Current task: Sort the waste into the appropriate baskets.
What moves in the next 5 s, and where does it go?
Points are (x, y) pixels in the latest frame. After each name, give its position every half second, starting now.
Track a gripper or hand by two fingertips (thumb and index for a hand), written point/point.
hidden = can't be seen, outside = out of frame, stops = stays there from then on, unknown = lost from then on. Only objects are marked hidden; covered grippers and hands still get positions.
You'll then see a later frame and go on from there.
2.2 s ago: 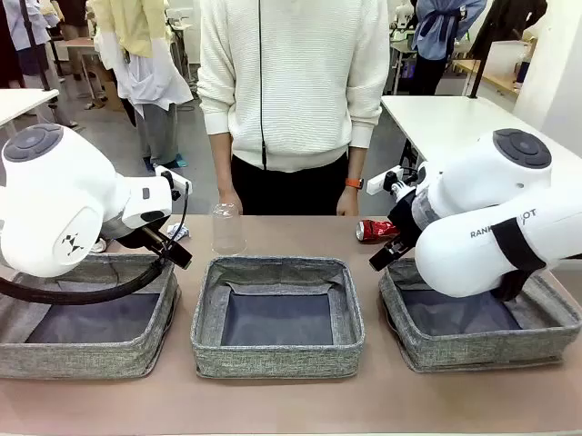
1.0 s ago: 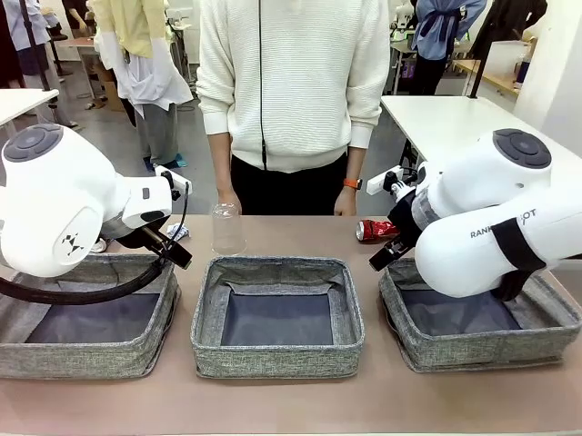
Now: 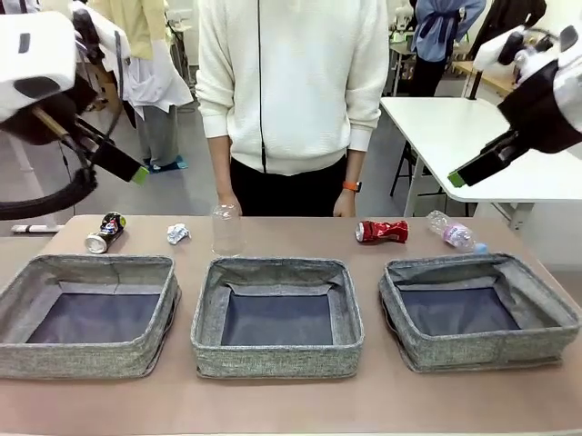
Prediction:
hand on the left: (240, 217)/(234, 229) (241, 217)/(234, 229) (240, 215)/(233, 226) (200, 195)/(190, 206) (161, 180)/(140, 194) (153, 180)/(127, 197) (155, 181)/(129, 199) (157, 181)/(131, 200) (156, 181)/(131, 200) (160, 182)/(135, 202) (161, 181)/(136, 201)
robot's left gripper: (137, 173)/(98, 141) (98, 168)/(86, 165) outside outside outside outside (22, 188)/(3, 205) (50, 193)/(22, 204) (106, 219)/(78, 228) (115, 226)/(85, 231) (116, 230)/(87, 233)
robot's right gripper: (491, 152)/(455, 177) (500, 175)/(484, 173) (576, 205)/outside (570, 204)/outside (576, 205)/outside stops

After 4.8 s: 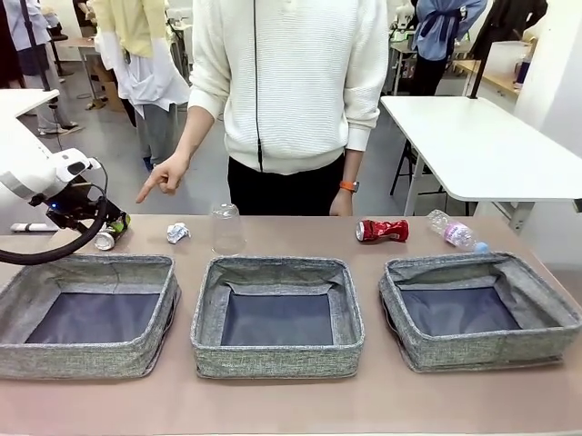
crushed black Pepsi can: (112, 232) (110, 232) (110, 232) (107, 229) (104, 226) (77, 211) (55, 225) (71, 207) (153, 142) (249, 69) (290, 38)
hand on the left: (161, 182)/(136, 202) (161, 180)/(136, 200) (160, 180)/(136, 200) (161, 180)/(137, 200) (162, 178)/(137, 197) (184, 187)/(166, 201) (226, 210)/(216, 222) (222, 216)/(216, 229) (217, 217)/(212, 230) stops
hand on the right: (331, 218)/(337, 231) (331, 217)/(337, 230) (331, 217)/(337, 230) (333, 218)/(339, 231) (336, 219)/(342, 231) (346, 220)/(351, 232) (337, 220)/(343, 233) (330, 219)/(335, 232) stops
robot's left gripper: (116, 228)/(86, 231) (115, 232)/(86, 235) (117, 230)/(96, 232) (111, 230)/(102, 230) (109, 229)/(100, 229) (86, 208)/(76, 210) (59, 233)/(46, 234) (71, 219)/(59, 220) (199, 148)/(182, 151) (287, 98)/(266, 102) (311, 47)/(290, 53)

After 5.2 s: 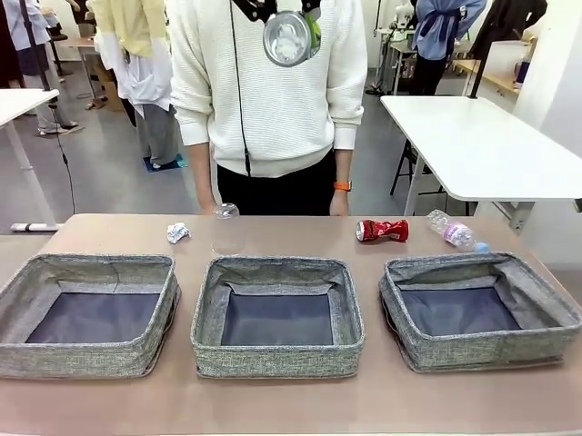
crushed black Pepsi can: (291, 37) (291, 37) (291, 37) (291, 37) (295, 42) (315, 67) (404, 193) (468, 281) (479, 280) (474, 311) (455, 314)
hand on the left: (217, 217)/(212, 231) (220, 217)/(214, 230) (226, 216)/(219, 230) (240, 217)/(233, 230) (249, 216)/(243, 230) stops
hand on the right: (331, 218)/(336, 231) (333, 218)/(338, 231) (334, 217)/(338, 228) (354, 203)/(370, 213) (402, 189)/(442, 210) (404, 195)/(445, 217) outside outside (422, 202)/(448, 222) (420, 201)/(447, 220) (408, 199)/(443, 212)
robot's left gripper: (312, 48)/(291, 53) (312, 47)/(291, 53) (312, 47)/(291, 53) (312, 47)/(291, 53) (312, 47)/(291, 53) (313, 49)/(292, 54) (425, 179)/(405, 183) (489, 296)/(470, 294) (499, 275)/(481, 273) (518, 275)/(462, 269) (521, 270)/(460, 264)
robot's right gripper: (576, 206)/outside (576, 206)/outside (576, 206)/outside (576, 206)/outside (576, 206)/outside (576, 206)/outside outside outside stops

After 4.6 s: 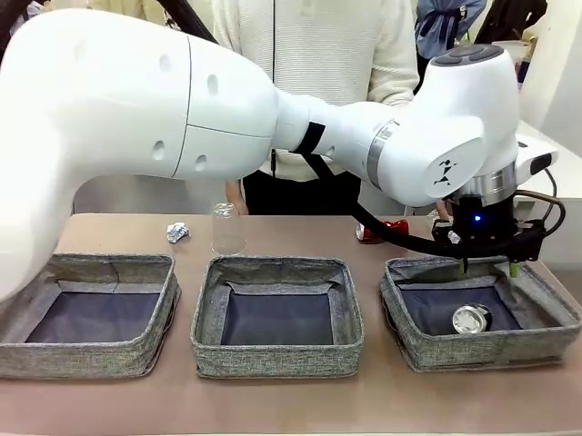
crushed black Pepsi can: (473, 320) (450, 312) stops
hand on the left: (246, 216)/(240, 230) (245, 216)/(238, 230) (234, 215)/(227, 228) (220, 215)/(214, 228) (219, 215)/(213, 229) (220, 216)/(215, 230) (233, 216)/(226, 230) (243, 216)/(237, 229) (247, 216)/(240, 229) (251, 215)/(245, 227) (252, 212)/(245, 225)
hand on the right: (419, 201)/(447, 220) (406, 198)/(442, 210) (320, 170)/(322, 185) (334, 206)/(339, 216) (334, 215)/(340, 226) (332, 217)/(337, 230) (340, 218)/(346, 231) (345, 218)/(351, 231) (372, 197)/(374, 209) (401, 182)/(419, 198) (413, 181)/(444, 200)
robot's left gripper: (520, 274)/(462, 268) (520, 267)/(459, 261) (397, 182)/(340, 187) (202, 173)/(159, 205) (61, 116)/(64, 177) outside/(15, 189) (4, 113)/(23, 174) stops
robot's right gripper: outside outside outside (535, 210)/(554, 165) (491, 223)/(502, 171) (487, 215)/(494, 165) stops

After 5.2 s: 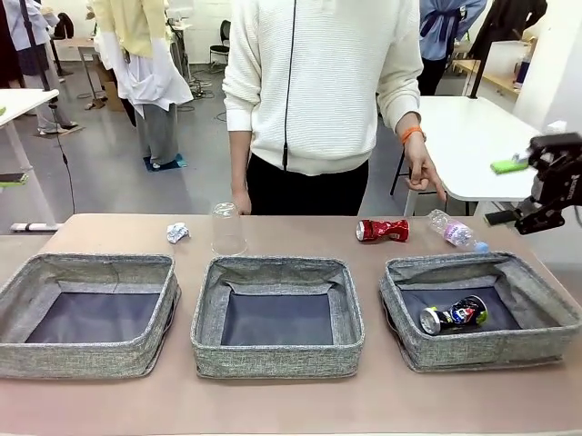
clear plastic bottle with blue cap: (456, 232) (456, 232) (456, 232) (456, 232) (456, 232) (456, 232) (457, 233) (455, 233) (453, 232) (455, 228) (463, 207)
hand on the left: (250, 212)/(243, 224) (241, 211)/(234, 224) (233, 211)/(226, 224) (230, 211)/(224, 224) (231, 210)/(225, 224) (232, 210)/(226, 223) (232, 210)/(226, 223) (232, 210)/(225, 223) (231, 210)/(224, 223) (229, 210)/(223, 224) (222, 212)/(217, 226)
hand on the right: (414, 183)/(446, 201) (410, 181)/(442, 198) (405, 180)/(438, 196) (406, 179)/(439, 195) (404, 179)/(437, 195) (402, 180)/(434, 196) (399, 183)/(429, 199) (399, 184)/(428, 200) (398, 184)/(427, 201) (388, 185)/(415, 201) (341, 191)/(350, 200)
robot's right gripper: (487, 217)/(492, 167) (451, 213)/(422, 197) (513, 190)/(474, 187) (497, 202)/(460, 199) (491, 192)/(459, 202) (467, 216)/(438, 226) (468, 225)/(439, 234) (454, 234)/(451, 235) (454, 234)/(452, 234) (456, 231)/(450, 234) (465, 216)/(457, 215)

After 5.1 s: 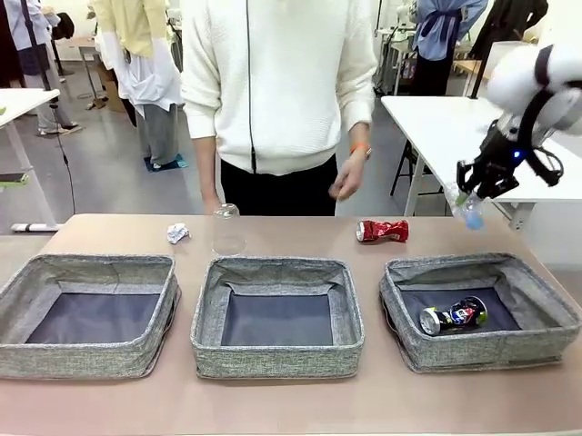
clear plastic bottle with blue cap: (465, 203) (453, 198) (441, 232) (413, 225) (349, 179) (306, 132) (280, 95) (272, 70) (265, 51) stops
hand on the left: (221, 213)/(216, 226) (214, 215)/(208, 228) (211, 216)/(206, 229) (210, 216)/(205, 230) (212, 216)/(207, 230) (221, 215)/(215, 229) (229, 214)/(223, 228) (233, 214)/(227, 227) stops
hand on the right: (332, 192)/(337, 200) (326, 215)/(332, 224) (323, 215)/(330, 225) (324, 215)/(331, 226) (325, 215)/(332, 226) (332, 216)/(338, 228) (335, 217)/(341, 228) (330, 216)/(335, 227) (324, 214)/(328, 223) (312, 205)/(314, 214) (290, 181)/(286, 199)
robot's right gripper: (467, 207)/(460, 204) (451, 189)/(444, 182) (435, 253)/(427, 246) (438, 246)/(430, 239) (354, 183)/(342, 173) (309, 164)/(293, 153) (281, 82)/(262, 70) (275, 65)/(255, 54) stops

